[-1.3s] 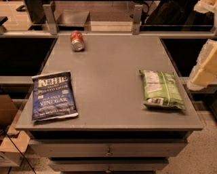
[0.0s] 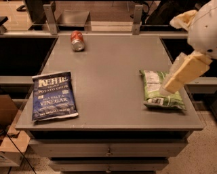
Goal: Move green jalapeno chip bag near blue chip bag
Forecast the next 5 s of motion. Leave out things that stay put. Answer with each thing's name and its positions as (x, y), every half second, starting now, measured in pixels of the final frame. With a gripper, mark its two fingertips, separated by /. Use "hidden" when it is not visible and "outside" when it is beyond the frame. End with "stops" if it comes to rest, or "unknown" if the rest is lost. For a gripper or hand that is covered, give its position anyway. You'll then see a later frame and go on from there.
green jalapeno chip bag: (162, 89) (162, 89) (162, 89) (162, 89) (162, 89) (163, 90) (163, 89) (164, 87) (157, 72) (146, 52) (127, 47)
robot gripper: (163, 92)/(172, 23) (155, 98)/(165, 38) (152, 102)/(165, 51) (154, 109)/(165, 63) (153, 114)/(163, 72) (153, 109)/(161, 76) (153, 105)/(161, 77) (155, 98)/(161, 79) (149, 81)/(155, 64) (139, 59)/(145, 41) (122, 54)/(127, 35)

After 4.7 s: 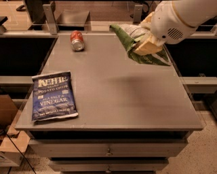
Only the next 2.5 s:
green jalapeno chip bag: (142, 45) (120, 48) (97, 51) (87, 64) (77, 76) (70, 85)
robot gripper: (136, 52)/(142, 33) (114, 55)/(120, 36) (93, 58)/(98, 38) (82, 72)/(88, 51) (72, 85)/(77, 64) (64, 93)/(70, 73)

